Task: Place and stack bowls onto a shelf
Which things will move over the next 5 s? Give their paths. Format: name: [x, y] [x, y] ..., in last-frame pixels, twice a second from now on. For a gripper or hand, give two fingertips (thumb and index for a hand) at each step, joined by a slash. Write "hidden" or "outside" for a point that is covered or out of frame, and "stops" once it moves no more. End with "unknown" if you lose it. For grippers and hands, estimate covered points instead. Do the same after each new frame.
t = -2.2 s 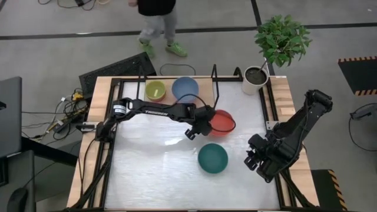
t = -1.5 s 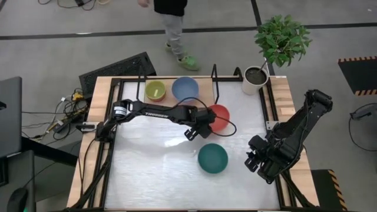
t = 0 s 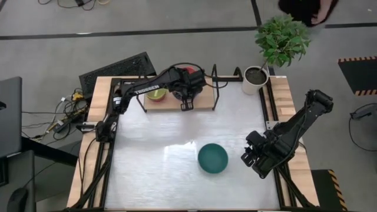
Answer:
red bowl: [187, 79] [186, 86] [187, 89] stops
robot's left gripper: [188, 94]/[188, 94] [188, 99]/[188, 99] [188, 100]/[188, 100] [188, 99]/[188, 103] [186, 96]/[186, 100] [190, 101]/[190, 101] [193, 95]/[193, 95] [189, 96]/[189, 96] [203, 120]/[203, 122] [207, 134]/[207, 140] [206, 141]/[207, 147]

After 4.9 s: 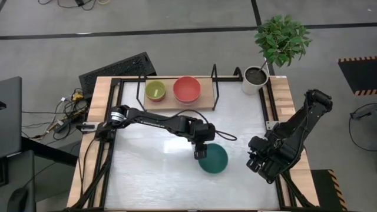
dark green bowl: [213, 158] [212, 157] [206, 160] [195, 117] [188, 88] stops
robot's left gripper: [206, 140]/[207, 147] [203, 143]/[204, 149] [204, 146]/[204, 146] [198, 110]/[198, 110] [179, 73]/[179, 73] [181, 78]/[181, 78] [181, 77]/[182, 78] [183, 68]/[186, 73] [182, 66]/[182, 72] [170, 73]/[167, 81] [169, 84]/[169, 91]
robot's right gripper: [248, 153]/[252, 147] [249, 153]/[252, 147] [249, 153]/[252, 147] [246, 150]/[250, 144] [243, 145]/[248, 140] [241, 141]/[247, 137] [241, 141]/[247, 136] [241, 140]/[246, 135] [233, 123]/[237, 117] [252, 90]/[255, 85] [255, 95]/[258, 90]

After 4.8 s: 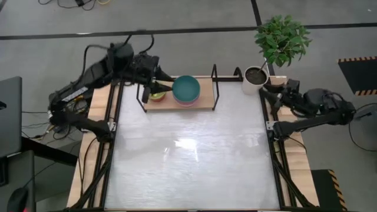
robot's left gripper: [175, 79]/[173, 86] [161, 94]/[161, 100] [155, 102]/[155, 107] [155, 114]/[154, 119] [138, 105]/[138, 110] [139, 106]/[140, 110] [146, 113]/[147, 118] [147, 113]/[147, 118] [145, 126]/[143, 133] [147, 131]/[144, 138] [148, 130]/[146, 136]
robot's right gripper: [259, 90]/[262, 85] [250, 99]/[253, 95] [250, 101]/[253, 97] [247, 102]/[250, 99] [255, 97]/[258, 94] [247, 104]/[250, 101] [244, 107]/[247, 104] [240, 115]/[242, 111] [238, 123]/[239, 118] stops

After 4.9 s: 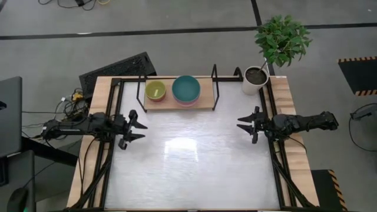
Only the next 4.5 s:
hand on the left: outside outside [3, 196]/[17, 193] [10, 193]/[24, 191] [13, 193]/[26, 190] stops

